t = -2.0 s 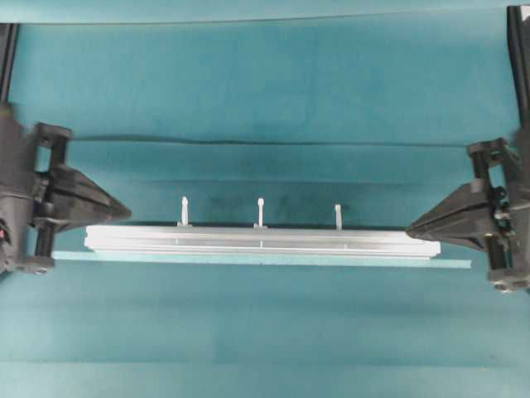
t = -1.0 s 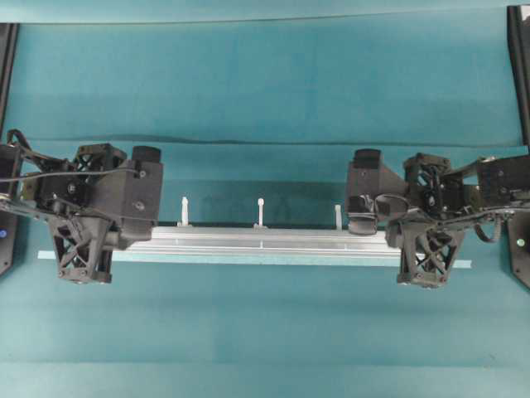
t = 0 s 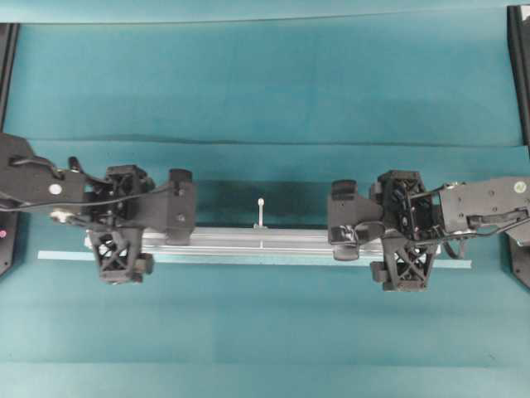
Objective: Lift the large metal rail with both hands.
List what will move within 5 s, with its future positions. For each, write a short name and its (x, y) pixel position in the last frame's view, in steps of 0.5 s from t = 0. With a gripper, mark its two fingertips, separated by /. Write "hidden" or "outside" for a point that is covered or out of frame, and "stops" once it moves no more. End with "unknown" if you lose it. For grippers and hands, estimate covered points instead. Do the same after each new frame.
large metal rail: (263, 242) (263, 242) (263, 242) (263, 242) (263, 243) (268, 236) (272, 231) (277, 226) (276, 216) (275, 198) (280, 194)
left gripper: (156, 262)/(161, 211) (161, 257)/(165, 219) (166, 253)/(169, 227) (166, 253)/(169, 230) (165, 252)/(167, 229) (162, 244)/(165, 221) (156, 238)/(159, 214) (149, 231)/(153, 206) (139, 221)/(143, 195) (125, 204)/(129, 175) (126, 198)/(131, 168)
right gripper: (370, 267)/(369, 216) (370, 263)/(369, 224) (369, 259)/(368, 231) (368, 258)/(368, 234) (368, 259)/(368, 235) (388, 254)/(388, 230) (400, 251)/(401, 226) (415, 247)/(416, 221) (424, 238)/(426, 211) (439, 224)/(441, 194) (441, 223)/(444, 192)

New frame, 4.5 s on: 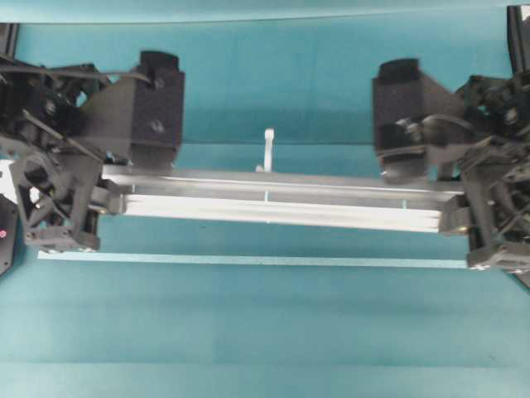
large metal rail: (275, 198) (279, 195) (279, 197) (272, 215) (268, 225) (265, 231) (263, 236) (261, 239) stops
left gripper: (125, 204)/(129, 176) (125, 198)/(130, 168) (134, 201)/(138, 172) (153, 222)/(155, 197) (162, 233)/(164, 211) (166, 240)/(168, 218) (169, 245)/(170, 225) (168, 249)/(169, 228) stops
right gripper: (439, 224)/(441, 194) (441, 223)/(444, 193) (432, 222)/(434, 193) (402, 233)/(403, 208) (385, 239)/(386, 217) (376, 243)/(377, 222) (368, 248)/(369, 227) (365, 252)/(367, 231) stops

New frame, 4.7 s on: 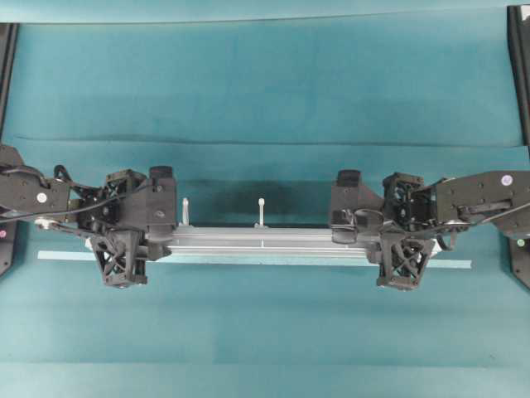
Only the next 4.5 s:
left gripper: (171, 251)/(171, 231) (170, 252)/(171, 230) (170, 252)/(171, 230) (162, 256)/(165, 224) (149, 261)/(154, 211) (144, 257)/(147, 207) (121, 246)/(124, 197) (98, 236)/(103, 184) (82, 225)/(88, 170) (60, 206)/(66, 149)
right gripper: (367, 254)/(369, 232) (369, 256)/(370, 230) (371, 258)/(372, 227) (371, 261)/(373, 222) (368, 264)/(371, 214) (365, 256)/(368, 208) (372, 241)/(377, 197) (395, 229)/(398, 180) (433, 211)/(431, 159) (465, 195)/(461, 142)

